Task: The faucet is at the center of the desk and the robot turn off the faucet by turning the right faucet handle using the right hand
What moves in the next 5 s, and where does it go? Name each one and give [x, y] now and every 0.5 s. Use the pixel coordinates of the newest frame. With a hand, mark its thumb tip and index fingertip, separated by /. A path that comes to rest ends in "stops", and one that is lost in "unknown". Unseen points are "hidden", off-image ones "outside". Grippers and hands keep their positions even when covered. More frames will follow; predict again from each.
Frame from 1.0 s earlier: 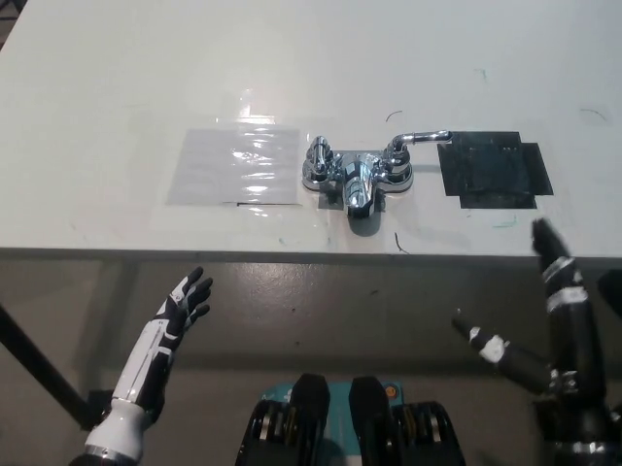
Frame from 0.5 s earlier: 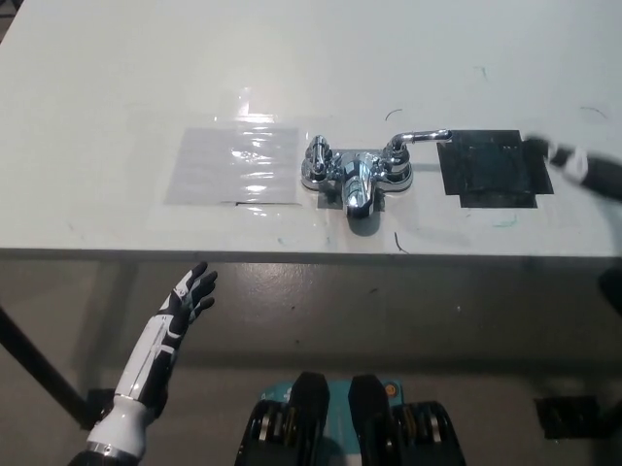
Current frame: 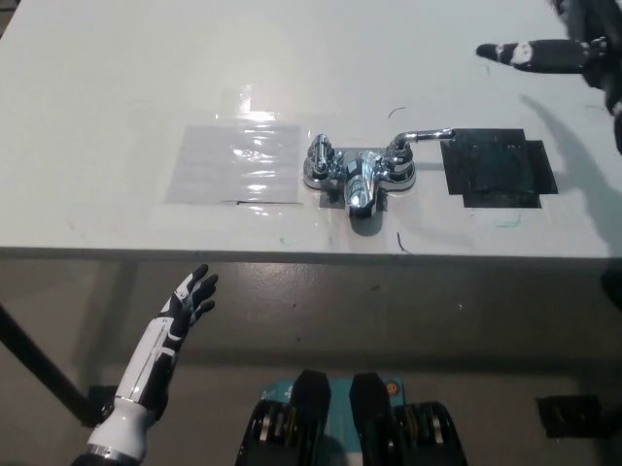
chrome faucet lever handle: [421, 140] [420, 140] [420, 140] [420, 140] [420, 140] [420, 140] [420, 140] [418, 140] [413, 141] [407, 144] [399, 148]
left hand: [187, 312]/[205, 266] [187, 311]/[206, 265] [197, 315]/[206, 267] [201, 323]/[206, 274] [203, 325]/[207, 277] [206, 323]/[210, 276] stops
right hand: [478, 50]/[535, 0] [425, 80]/[445, 1] [379, 105]/[397, 37] [381, 116]/[397, 52] [396, 114]/[413, 50] [404, 118]/[423, 55] [404, 137]/[425, 78] [398, 146]/[418, 89] [387, 156]/[403, 95] [381, 171]/[394, 104] [369, 188]/[382, 107]

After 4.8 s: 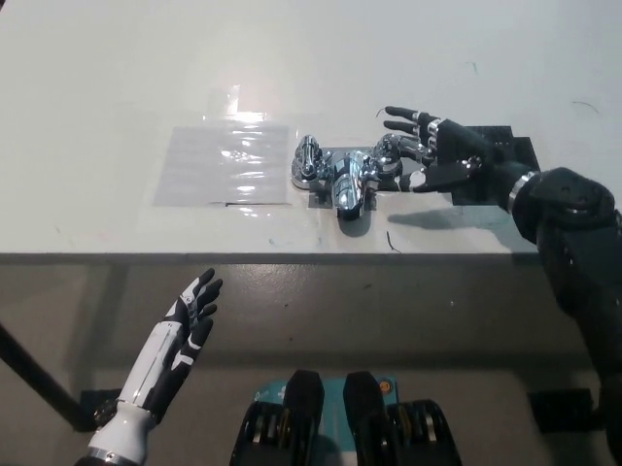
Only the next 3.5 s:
chrome faucet lever handle: [403, 148] [393, 149] [384, 151] [390, 153] [396, 153] stops
left hand: [209, 319]/[212, 270] [208, 318]/[210, 270] [206, 316]/[210, 268] [205, 314]/[209, 266] [205, 314]/[209, 266] [203, 314]/[207, 266] [200, 314]/[205, 266] [196, 313]/[204, 267]
right hand: [375, 184]/[386, 110] [361, 193]/[377, 103] [330, 178]/[375, 92] [338, 176]/[394, 101] [346, 168]/[420, 114] [414, 108]/[532, 56] [492, 127]/[616, 80] [535, 220]/[620, 184]

